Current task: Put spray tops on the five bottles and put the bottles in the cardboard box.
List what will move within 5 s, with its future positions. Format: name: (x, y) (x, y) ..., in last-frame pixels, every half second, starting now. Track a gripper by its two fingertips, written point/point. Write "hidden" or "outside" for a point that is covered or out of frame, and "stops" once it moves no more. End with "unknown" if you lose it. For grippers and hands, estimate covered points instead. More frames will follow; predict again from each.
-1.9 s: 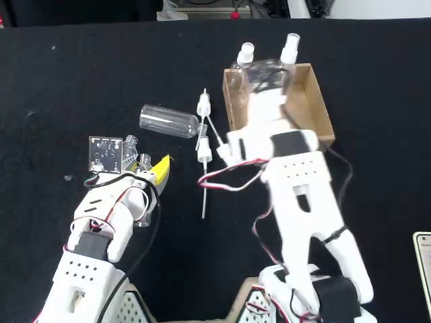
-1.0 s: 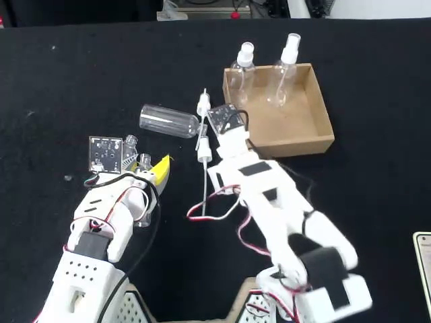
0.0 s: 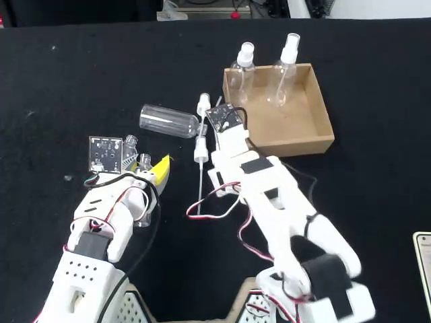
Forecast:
white spray top with tube: (218, 143) hidden hidden hidden (185, 213) (185, 214) (186, 215) (186, 215) (182, 209) hidden (182, 199)
clear plastic bottle: (140, 191) (140, 191) (140, 191) (140, 191) (140, 191) (140, 191) (140, 191) (140, 191) (140, 191) (139, 191) (131, 190)
left gripper: (137, 155)/(169, 156) (128, 154)/(159, 153) (119, 153)/(148, 150) (113, 153)/(142, 148) (128, 164)/(152, 165) (165, 192)/(174, 208) (187, 209)/(189, 234) (185, 207)/(187, 239) (187, 206)/(191, 242) (192, 206)/(196, 238) (197, 208)/(202, 228)
right gripper: (220, 163)/(232, 157) (211, 184)/(222, 177) (203, 206)/(213, 196) (195, 222)/(207, 210) (209, 217)/(225, 205) (253, 190)/(271, 181) (312, 179)/(331, 174) (339, 190)/(356, 182) (339, 190)/(356, 183) (337, 193)/(354, 185) (336, 194)/(354, 186)

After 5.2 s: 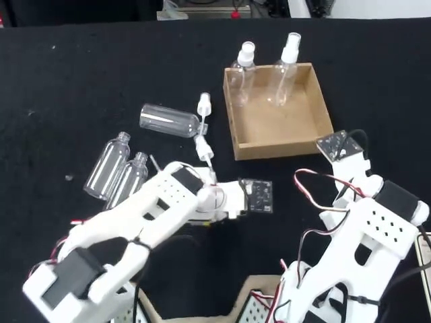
white spray top with tube: (182, 199) (176, 196) hidden (68, 127) (26, 158) (4, 182) (12, 197) (12, 201) stops
left gripper: (199, 209)/(205, 223) (197, 193)/(203, 206) (157, 147)/(165, 156) (81, 128)/(92, 136) (41, 166)/(53, 175) (23, 195)/(36, 209) (30, 204)/(41, 222) (30, 203)/(42, 222) (30, 203)/(42, 224) (29, 202)/(28, 225) (28, 205)/(26, 225)
right gripper: (336, 194)/(354, 186) (336, 194)/(354, 186) (315, 191)/(333, 182) (262, 186)/(281, 177) (207, 188)/(225, 177) (176, 191)/(193, 179) (179, 189)/(197, 178) stops

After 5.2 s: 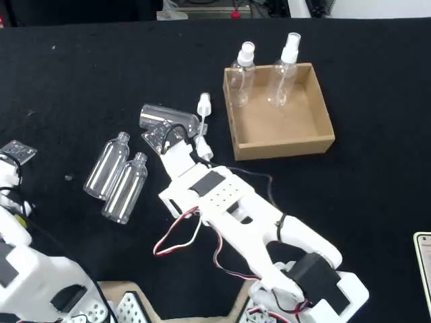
clear plastic bottle: (126, 189) (125, 189) (125, 188) (124, 187) (124, 188) (126, 189) (126, 189) (126, 189) (126, 189) (139, 184) (152, 179)
left gripper: (28, 206)/(26, 225) (32, 209)/(36, 222) (35, 212)/(46, 219) (37, 214)/(52, 217) (37, 214)/(52, 217) (37, 214)/(52, 217) (37, 214)/(52, 217) (38, 215)/(53, 218) (38, 215)/(53, 218) (41, 215)/(56, 218) (44, 215)/(58, 219)
right gripper: (180, 192)/(197, 180) (162, 188)/(185, 180) (145, 184)/(173, 180) (130, 178)/(162, 179) (126, 174)/(157, 175) (132, 181)/(158, 174) (140, 193)/(162, 175) (137, 190)/(166, 183) (116, 197)/(147, 189) (130, 193)/(158, 184) (144, 189)/(170, 178)

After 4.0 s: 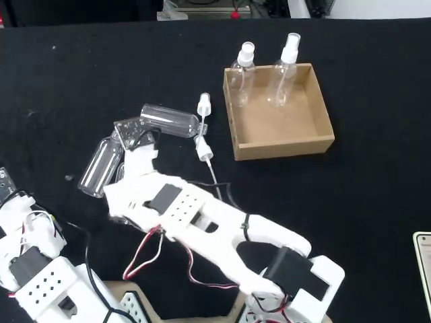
clear plastic bottle: (126, 189) (139, 184) (152, 179) (178, 176) (239, 182) (248, 190) (257, 199) hidden (279, 205) hidden hidden
left gripper: (38, 215)/(53, 218) (41, 215)/(56, 218) (44, 215)/(58, 219) (49, 215)/(63, 219) (64, 215)/(77, 218) stops
right gripper: (116, 197)/(147, 189) (130, 193)/(158, 184) (144, 189)/(170, 178) (173, 189)/(194, 174) (243, 199)/(256, 176) (253, 205)/(263, 181) (263, 211)/(271, 186) (269, 208)/(276, 184) (276, 205)/(284, 181) (279, 204)/(290, 183) (309, 194)/(325, 181)

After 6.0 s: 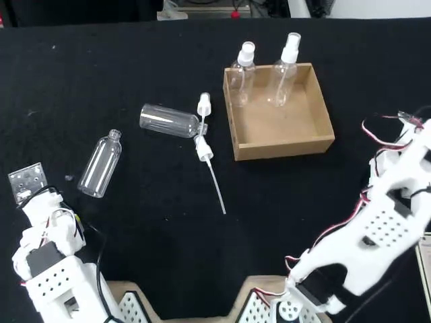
right gripper: (385, 169)/(409, 177) (378, 163)/(402, 172) (372, 158)/(396, 167) (369, 155)/(393, 164) (369, 157)/(394, 166) (370, 160)/(394, 169) (368, 160)/(393, 169) (367, 160)/(391, 169) (370, 157)/(394, 166) (370, 157)/(394, 166) (366, 157)/(393, 166)

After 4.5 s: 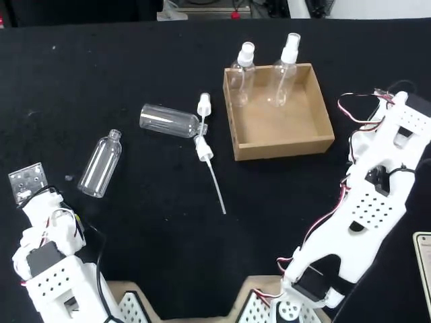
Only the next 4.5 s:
clear plastic bottle: (381, 171) hidden hidden (384, 171) hidden hidden (391, 164) (391, 166) (390, 169) (390, 174)
right gripper: (370, 157)/(394, 166) (366, 157)/(393, 166) (368, 155)/(395, 164) (372, 137)/(403, 145) (369, 141)/(400, 150) (366, 145)/(397, 155) (374, 144)/(403, 160) (378, 145)/(405, 165) (377, 150)/(404, 170) (377, 155)/(404, 175)

